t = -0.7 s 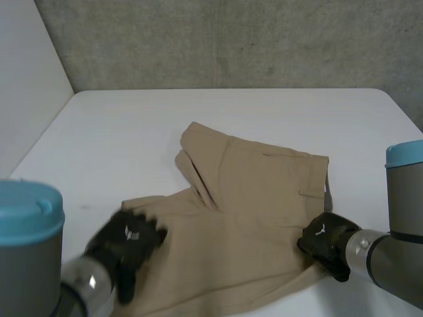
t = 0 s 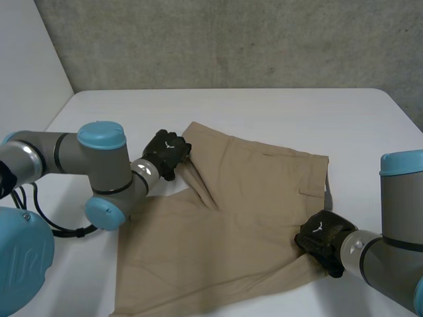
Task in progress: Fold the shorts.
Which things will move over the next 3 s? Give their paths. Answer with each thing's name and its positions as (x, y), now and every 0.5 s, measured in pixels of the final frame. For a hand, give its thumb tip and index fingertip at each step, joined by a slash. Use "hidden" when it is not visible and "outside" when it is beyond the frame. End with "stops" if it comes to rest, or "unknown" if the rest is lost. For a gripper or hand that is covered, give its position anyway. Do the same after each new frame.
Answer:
tan shorts: (225, 228) (222, 225) (220, 221) (218, 218) (226, 199) (234, 181) (241, 162)
left black-gloved robot hand: (171, 178)/(189, 149) (158, 212)/(176, 177) (145, 246)/(163, 205) (133, 280)/(149, 232) (150, 232)/(165, 181) (167, 184)/(181, 130) (184, 135)/(196, 79)
right black-gloved robot hand: (312, 256)/(297, 241) (308, 246)/(294, 231) (304, 237)/(291, 221) (301, 228)/(289, 211) (306, 206)/(295, 176) (310, 183)/(301, 141) (315, 161)/(307, 106)

